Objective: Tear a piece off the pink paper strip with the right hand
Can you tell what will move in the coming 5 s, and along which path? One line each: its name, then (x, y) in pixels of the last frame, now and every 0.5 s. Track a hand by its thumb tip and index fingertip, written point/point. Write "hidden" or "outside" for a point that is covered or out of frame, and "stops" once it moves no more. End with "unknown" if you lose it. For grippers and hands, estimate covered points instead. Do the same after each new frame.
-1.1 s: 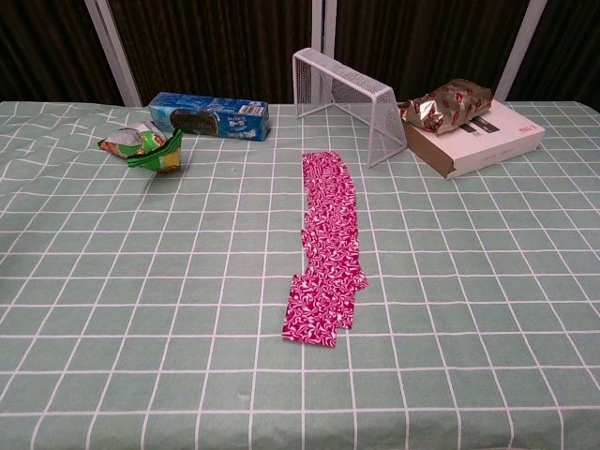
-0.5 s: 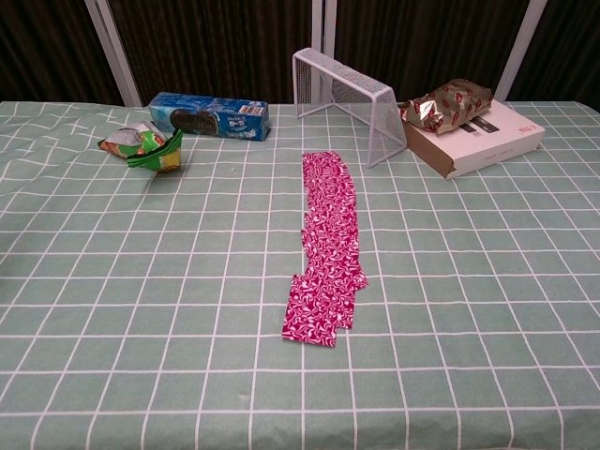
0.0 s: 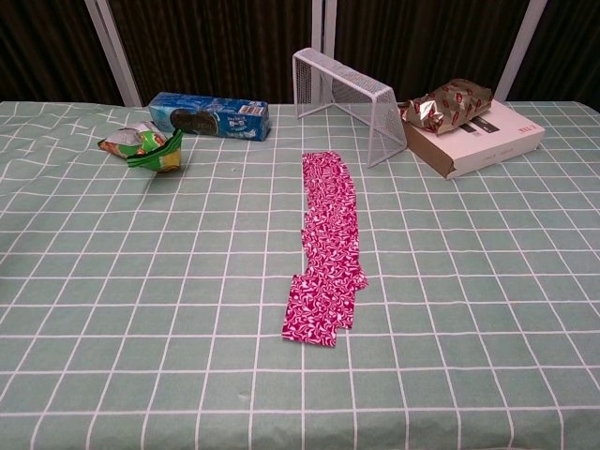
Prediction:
pink patterned card: (311, 310) (311, 310) (311, 310) (311, 310) (311, 310) (319, 309) (341, 306) (403, 293) (448, 283) (448, 283) (453, 281)
pink patterned card: (329, 295) (329, 295) (329, 295) (329, 295) (329, 295) (334, 294) (345, 292) (359, 291) stops
silver and black robot hand: outside (598, 305)/(502, 210) (448, 358)/(352, 274) (404, 351)/(326, 268) (390, 360)/(323, 283) (385, 366)/(323, 296) (407, 364)/(342, 293) (470, 348)/(404, 284) (542, 327)/(470, 267) (546, 319)/(473, 256) (523, 339)/(450, 278)

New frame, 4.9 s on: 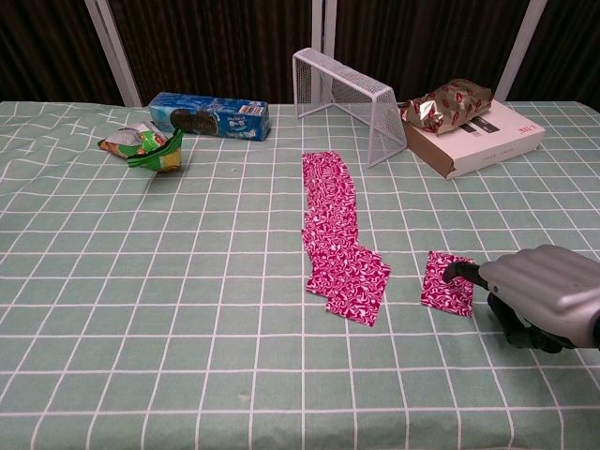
pink patterned card: (448, 283) (473, 274) (481, 272) (482, 270) (493, 262) (527, 252) stops
pink patterned card: (359, 291) (359, 291) (359, 291) (359, 291) (359, 291) (359, 291) (359, 291) (359, 291) (367, 288) (426, 284) (474, 289)
silver and black robot hand: (517, 341)/(444, 279) (543, 332)/(471, 271) (583, 323)/(512, 264) (553, 325)/(478, 261) (554, 324)/(485, 265) (583, 299)/(517, 244) (467, 321)/(401, 260) (425, 338)/(364, 278) (430, 341)/(370, 281) (495, 342)/(428, 281) (549, 345)/(475, 282)

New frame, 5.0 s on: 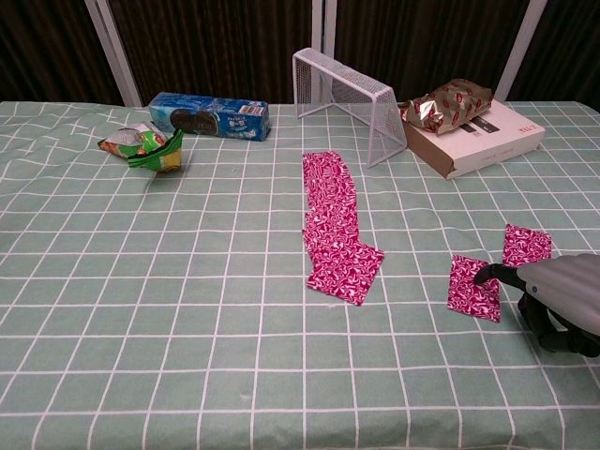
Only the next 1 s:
silver and black robot hand: (549, 345)/(475, 282) (556, 247)/(483, 172) outside

